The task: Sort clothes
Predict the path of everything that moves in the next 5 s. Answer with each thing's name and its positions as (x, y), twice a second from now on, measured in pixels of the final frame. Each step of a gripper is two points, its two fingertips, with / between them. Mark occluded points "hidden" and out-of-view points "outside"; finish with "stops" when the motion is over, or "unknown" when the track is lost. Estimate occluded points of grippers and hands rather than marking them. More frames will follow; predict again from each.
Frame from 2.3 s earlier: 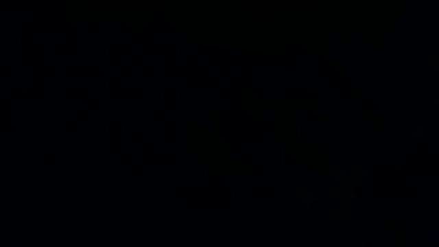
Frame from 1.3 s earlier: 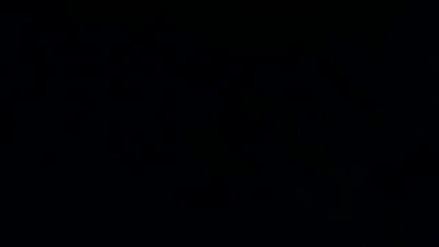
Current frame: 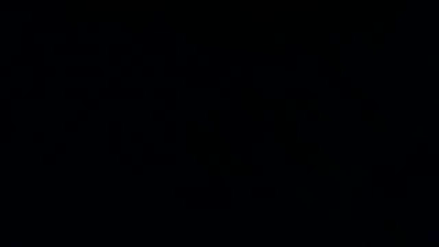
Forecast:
dark green garment: hidden hidden hidden hidden hidden (144, 75) (177, 77) (202, 80) (202, 84) stops
black underwear with lettered waistband: hidden hidden hidden hidden hidden (396, 158) (401, 149) (405, 143) stops
khaki pants: hidden hidden hidden hidden hidden (312, 134) (314, 125) (316, 118) stops
left gripper: outside outside outside outside outside outside outside outside (188, 27)/(198, 25) (178, 21)/(201, 16) outside

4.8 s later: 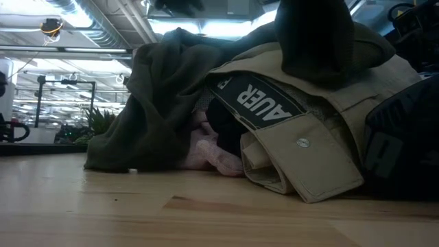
dark green garment: (202, 85) (202, 85) (202, 85) (202, 85) (202, 85) (195, 88) (182, 94) (170, 99) (164, 103) (162, 105) (160, 107)
left gripper: (173, 16)/(203, 10) outside (171, 14)/(192, 6) outside outside outside outside outside outside outside outside

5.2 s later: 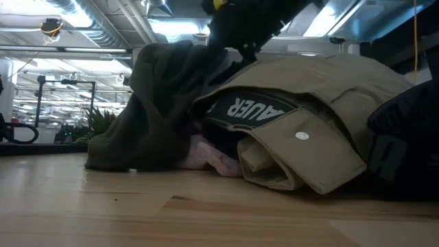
dark green garment: (159, 108) (166, 94) (193, 54) (220, 31) (237, 49) hidden hidden hidden hidden hidden hidden
black underwear with lettered waistband: (407, 143) (411, 145) (412, 145) (412, 145) (412, 145) (412, 145) (412, 145) (412, 145) (416, 147) (424, 149) (431, 130)
khaki pants: (310, 122) (313, 121) (314, 121) (314, 121) (314, 121) (314, 121) (314, 121) (314, 121) (319, 121) (328, 121) (335, 121)
right gripper: (195, 67)/(209, 84) (195, 46)/(203, 53) (203, 20)/(210, 24) (218, 15)/(225, 19) (240, 45)/(247, 49) (259, 14)/(268, 20) (281, 9)/(287, 15) (332, 7)/(343, 20) (372, 31)/(387, 46) (396, 71)/(409, 80) (416, 91)/(427, 95)

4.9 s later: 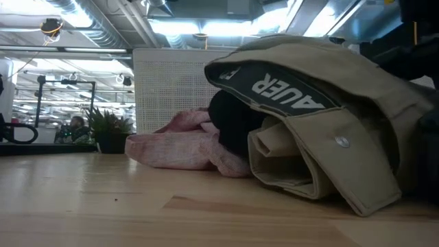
black underwear with lettered waistband: (430, 151) (429, 61) (394, 51) (241, 29) (252, 36) (261, 44) hidden hidden hidden hidden hidden
right gripper: (415, 103)/(427, 107) (420, 51)/(429, 56) outside outside (247, 3)/(255, 5) (245, 39)/(251, 43) (241, 32)/(247, 36) (239, 20)/(247, 26) (237, 17)/(245, 24) (235, 14)/(244, 23) (234, 14)/(243, 23)

